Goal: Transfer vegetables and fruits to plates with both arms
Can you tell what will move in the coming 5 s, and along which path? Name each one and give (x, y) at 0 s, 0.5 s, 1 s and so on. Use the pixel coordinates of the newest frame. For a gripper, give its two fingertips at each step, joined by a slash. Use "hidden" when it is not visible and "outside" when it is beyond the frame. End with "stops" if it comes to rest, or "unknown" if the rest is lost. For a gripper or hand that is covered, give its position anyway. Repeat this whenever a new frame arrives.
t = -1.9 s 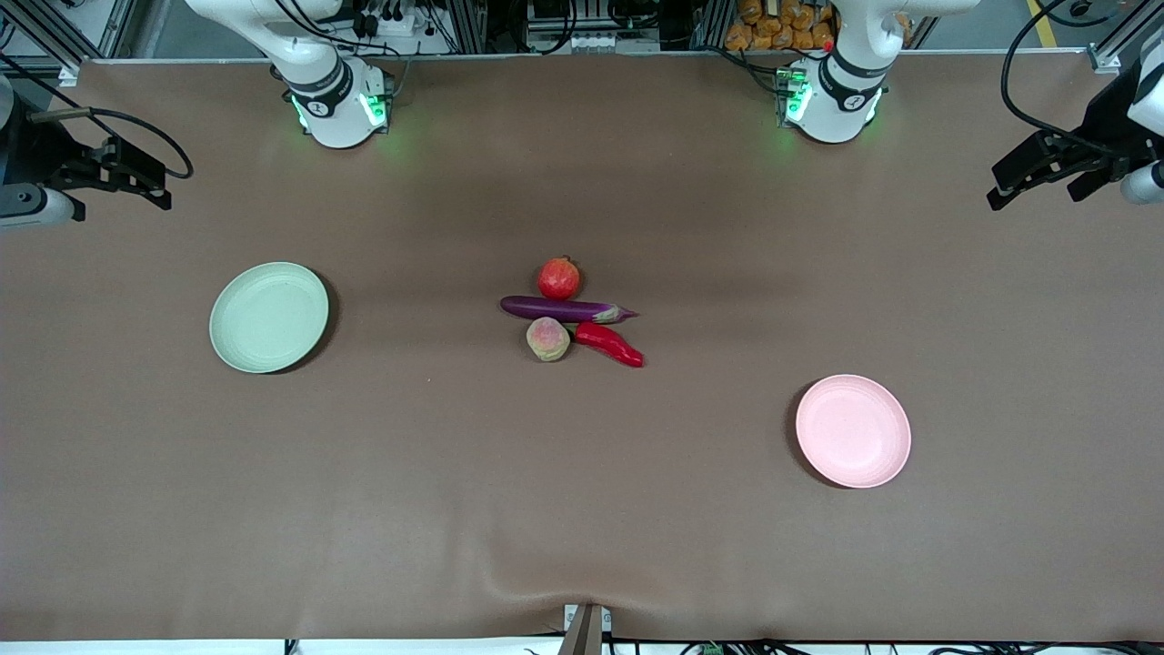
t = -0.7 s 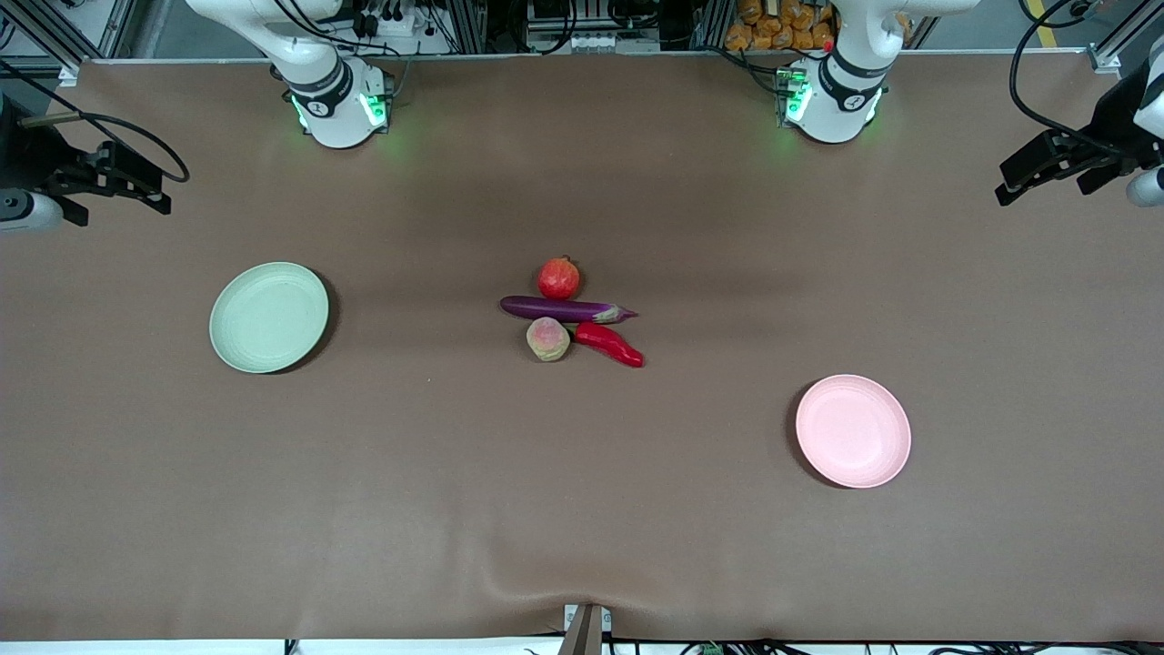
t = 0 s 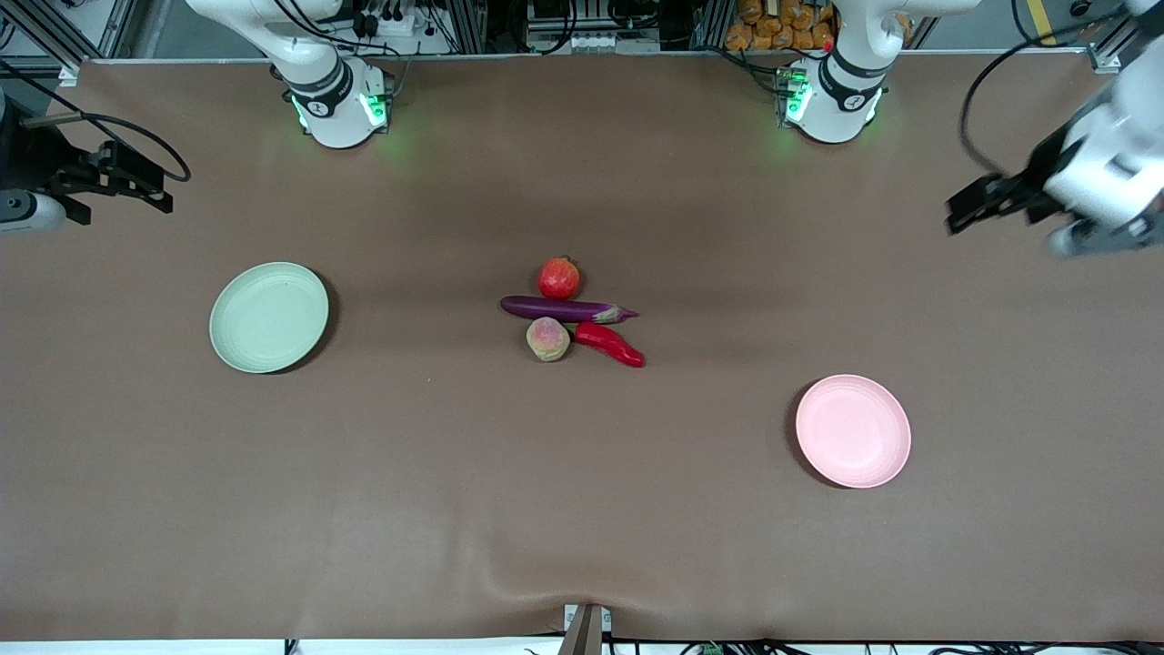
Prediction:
red chili pepper: (609, 344) (609, 344) (609, 344) (609, 344) (609, 344) (612, 346) (635, 358) (742, 402) (843, 421) (871, 412) (885, 405)
robot's left gripper: (956, 227)/(1027, 216) (817, 317)/(876, 299) (700, 340)/(752, 325) (632, 356)/(675, 334) (606, 364)/(638, 339) (606, 363)/(629, 344) (627, 377)/(637, 369) (760, 429)/(771, 420) (856, 446)/(867, 438) (878, 432)/(890, 425) (893, 423)/(905, 418)
robot's right gripper: (93, 217)/(168, 206) (94, 217)/(169, 206) (92, 216)/(167, 206) (89, 216)/(163, 206) (96, 220)/(169, 210) (119, 243)/(188, 233) (141, 267)/(206, 258) (240, 284)/(296, 295) (415, 335)/(459, 364) (512, 335)/(548, 368) (524, 338)/(557, 370)

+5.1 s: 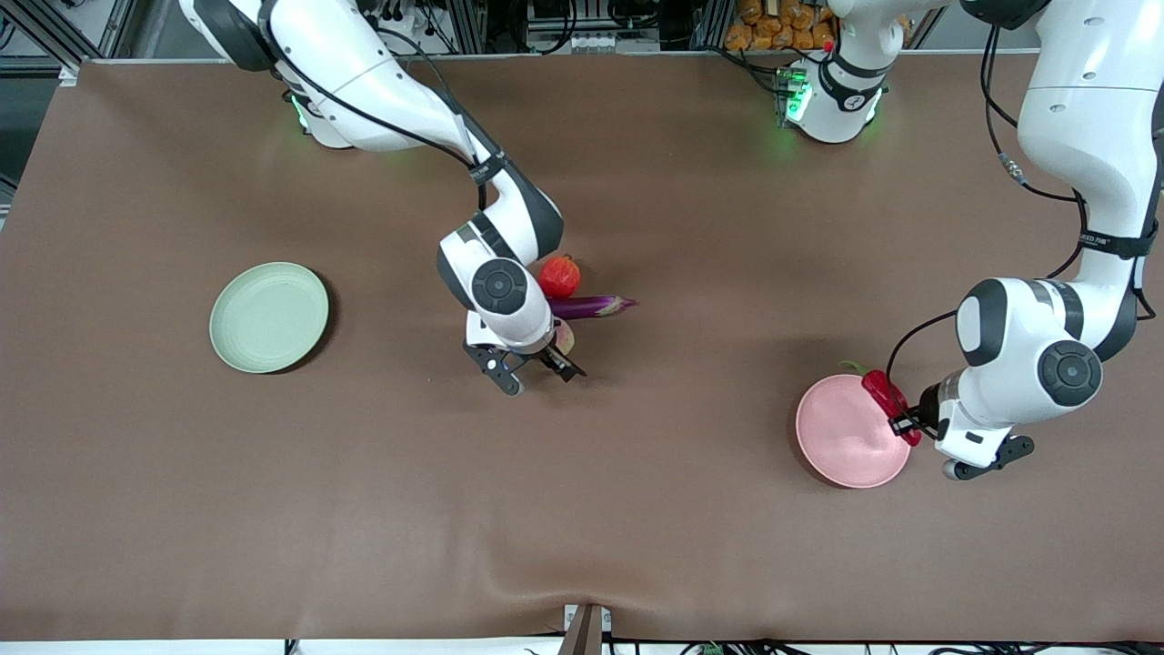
pale green-pink peach: (553, 338) (556, 338) hidden hidden (267, 348) (259, 333) (249, 317) (245, 307) hidden (245, 307) (245, 307)
purple eggplant: (566, 309) (566, 309) (567, 311) (567, 311) (567, 311) (567, 312) (567, 313) (572, 320) (578, 385) (707, 447) (825, 461)
robot's left gripper: (895, 425)/(907, 419) (883, 427)/(901, 420) (886, 440)/(930, 420) (793, 421)/(835, 393) (681, 378)/(715, 341) (607, 334)/(632, 295) (586, 331)/(607, 293) (585, 335)/(594, 319) (602, 404)/(607, 386) (724, 472)/(729, 454) (844, 492)/(854, 477)
robot's right gripper: (530, 338)/(563, 370) (535, 328)/(568, 357) (537, 330)/(568, 353) (403, 345)/(443, 367) (254, 348)/(297, 359) (224, 322)/(263, 324) (216, 311)/(259, 312) (209, 307)/(251, 309) (291, 302)/(336, 316) (435, 281)/(476, 307) (537, 246)/(577, 271)

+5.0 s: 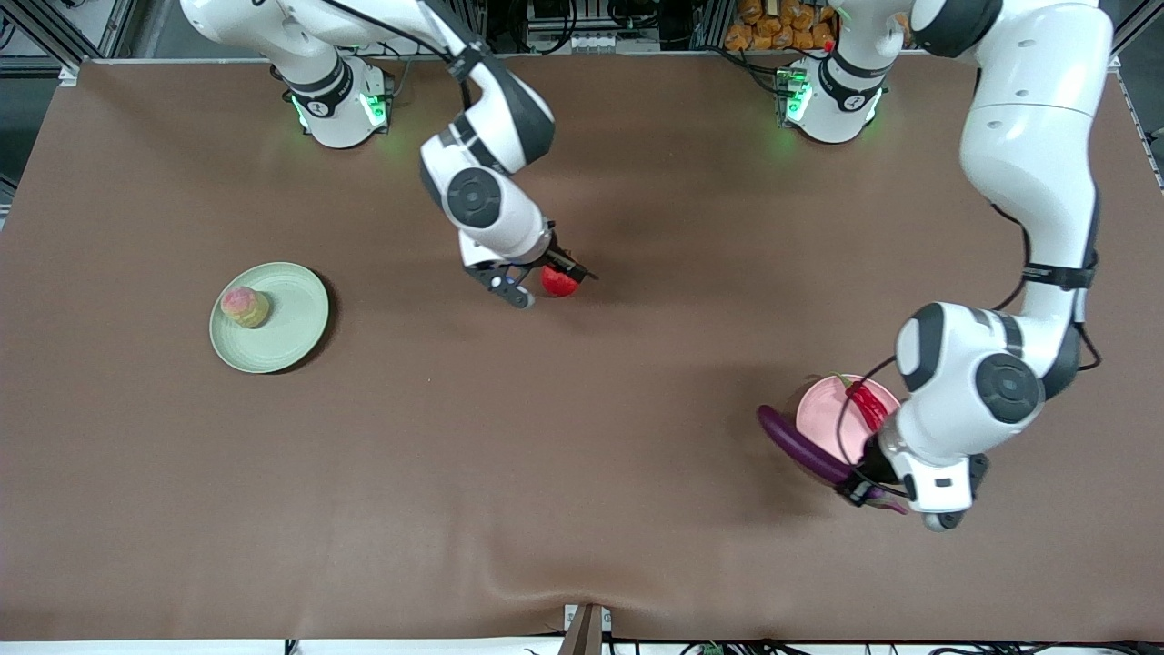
purple eggplant: (824, 462) (856, 438) (859, 425) (846, 429) stops
red pomegranate: (560, 278) (560, 278) (529, 293) (391, 310) (282, 325) (286, 329) stops
robot's left gripper: (842, 492)/(851, 476) (873, 471)/(886, 459) (875, 456)/(888, 445) (863, 458)/(881, 443) (896, 482)/(938, 456) (973, 452)/(1029, 431) (1012, 377)/(1078, 354) (1021, 302)/(1091, 280) (990, 238)/(1064, 222) (978, 202)/(1051, 187) (980, 200)/(1052, 185)
robot's right gripper: (536, 246)/(575, 272) (543, 254)/(580, 279) (530, 271)/(560, 293) (368, 294)/(406, 313) (253, 317)/(291, 325) (260, 322)/(300, 331) (220, 322)/(269, 330) (148, 304)/(210, 307) (83, 257)/(153, 258) (87, 238)/(156, 236) (50, 231)/(129, 221)

